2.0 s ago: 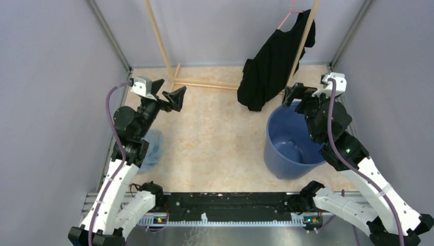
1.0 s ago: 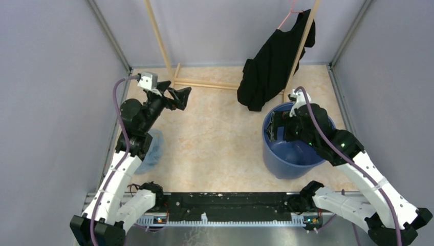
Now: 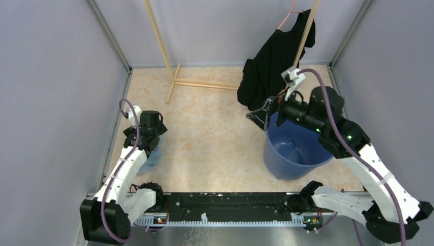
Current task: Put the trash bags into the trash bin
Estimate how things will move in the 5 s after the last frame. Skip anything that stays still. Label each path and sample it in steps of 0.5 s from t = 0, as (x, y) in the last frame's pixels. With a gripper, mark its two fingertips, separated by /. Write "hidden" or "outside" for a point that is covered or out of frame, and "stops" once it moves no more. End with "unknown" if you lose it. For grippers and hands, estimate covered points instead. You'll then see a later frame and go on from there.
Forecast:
light blue plastic trash bag: (147, 152) (153, 153) (192, 128) (206, 134) (205, 135) (199, 136) (240, 138) (217, 139) (215, 135) (214, 135) (210, 137)
robot's left gripper: (141, 140)/(157, 128) (153, 138)/(154, 137) (188, 114)/(188, 114) (191, 130)/(191, 130) (189, 129)/(189, 129) (169, 125)/(169, 125) (167, 128)/(182, 128) (171, 138)/(185, 134) (181, 136)/(193, 132) (201, 115)/(219, 113) (212, 110)/(215, 110)
robot's right gripper: (247, 114)/(263, 102) (224, 141)/(239, 124) (230, 139)/(245, 123) (218, 141)/(229, 130) (222, 130)/(222, 130) (236, 130)/(236, 130) (218, 120)/(218, 120) (198, 150)/(206, 142) (217, 143)/(229, 129) (231, 139)/(245, 124) (237, 138)/(252, 123)

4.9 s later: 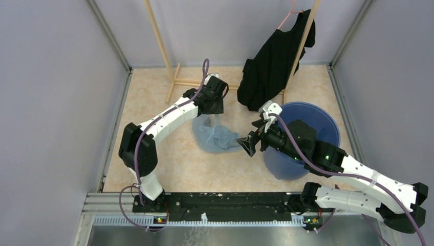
light blue plastic trash bag: (214, 135) (194, 147) (190, 157) (195, 163) (195, 162) (195, 161) (195, 156) (196, 150) (199, 146) stops
robot's left gripper: (211, 110)/(219, 109) (186, 124)/(186, 124) (182, 138)/(182, 138) (187, 139)/(187, 139) (182, 137)/(182, 137) (181, 137)/(181, 137) (181, 137)/(181, 137) (177, 138)/(177, 138) (184, 153)/(184, 153) stops
robot's right gripper: (237, 138)/(252, 123) (230, 140)/(244, 125) (203, 150)/(210, 143) (203, 158)/(212, 152) (209, 145)/(224, 136) (214, 166)/(224, 159) (214, 162)/(214, 162) (233, 124)/(236, 123) (218, 142)/(231, 132) (201, 142)/(204, 140) (201, 154)/(206, 151)

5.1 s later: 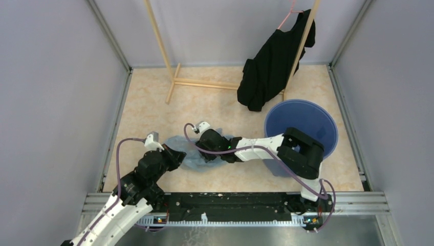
light blue plastic trash bag: (199, 149) (202, 150) (206, 151) (202, 166) (201, 173) (203, 170) (205, 171) (204, 173) (204, 173) (199, 164) (193, 153)
robot's left gripper: (184, 153)/(184, 153) (184, 153)/(184, 153) (184, 153)/(184, 153) (185, 155)/(185, 155) (190, 160)/(190, 160) (188, 159)/(188, 159) (188, 159)/(188, 159) (188, 160)/(188, 160) (188, 160)/(188, 160) (185, 126)/(185, 126) (188, 149)/(188, 149)
robot's right gripper: (201, 155)/(208, 150) (213, 130)/(227, 120) (219, 136)/(221, 134) (205, 154)/(205, 153) (202, 168)/(209, 161) (212, 144)/(224, 135) (224, 152)/(232, 145) (220, 157)/(230, 147) (227, 160)/(233, 154) (226, 112)/(226, 112) (213, 129)/(214, 128)

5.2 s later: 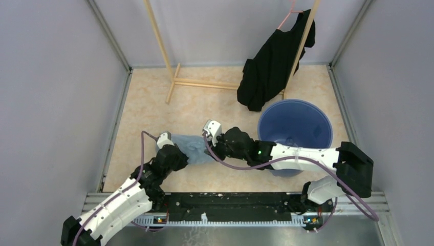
light blue plastic trash bag: (191, 148) (191, 147) (202, 152) (203, 152) (203, 152) (203, 147) (201, 133) (196, 94) (202, 127) (197, 89) (198, 102)
robot's left gripper: (188, 157)/(188, 157) (189, 157)/(189, 157) (189, 159)/(189, 159) (189, 158)/(189, 158) (189, 158)/(189, 158) (189, 158)/(189, 158) (188, 144)/(188, 144) (161, 59)/(161, 59) (181, 141)/(181, 141) (171, 115)/(171, 115) (153, 69)/(153, 69)
robot's right gripper: (205, 151)/(207, 147) (208, 164)/(215, 153) (212, 143)/(217, 138) (211, 158)/(216, 152) (209, 161)/(214, 154) (211, 157)/(212, 156) (218, 135)/(219, 135) (219, 55)/(219, 55) (226, 128)/(226, 127) (226, 87)/(227, 87) (213, 74)/(213, 74)

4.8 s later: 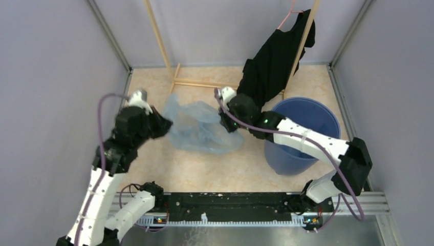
light blue plastic trash bag: (202, 126) (189, 55) (190, 71) (190, 89) (191, 121) (173, 85) (179, 127) (190, 80) (197, 99) (198, 128) (197, 146)
robot's left gripper: (171, 123)/(171, 123) (149, 93)/(149, 93) (168, 109)/(168, 109) (150, 80)/(150, 80) (158, 122)/(158, 122) (133, 70)/(133, 70) (173, 141)/(173, 141) (151, 84)/(151, 84) (177, 102)/(177, 102) (194, 124)/(194, 123) (191, 130)/(200, 127)
robot's right gripper: (221, 122)/(221, 122) (254, 65)/(254, 65) (218, 114)/(218, 114) (244, 63)/(245, 63) (222, 118)/(222, 118) (229, 55)/(229, 55) (219, 136)/(219, 136) (224, 70)/(224, 70) (206, 104)/(206, 104) (203, 128)/(203, 128) (203, 133)/(203, 133)

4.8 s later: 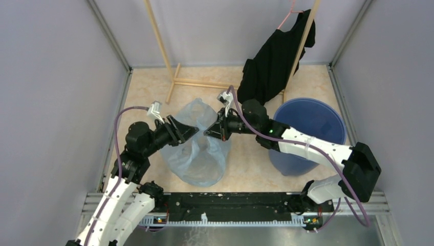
robot's left gripper: (192, 130)/(198, 128) (195, 132)/(204, 127) (192, 129)/(203, 125) (205, 146)/(215, 149) (206, 153)/(219, 155) (209, 154)/(220, 155) (208, 158)/(223, 159) (199, 167)/(215, 169) (199, 162)/(216, 164) (195, 164)/(209, 165) (200, 162)/(200, 162)
robot's right gripper: (204, 133)/(204, 133) (203, 135)/(203, 135) (205, 135)/(205, 135) (223, 120)/(223, 120) (224, 123)/(224, 123) (224, 125)/(224, 125) stops

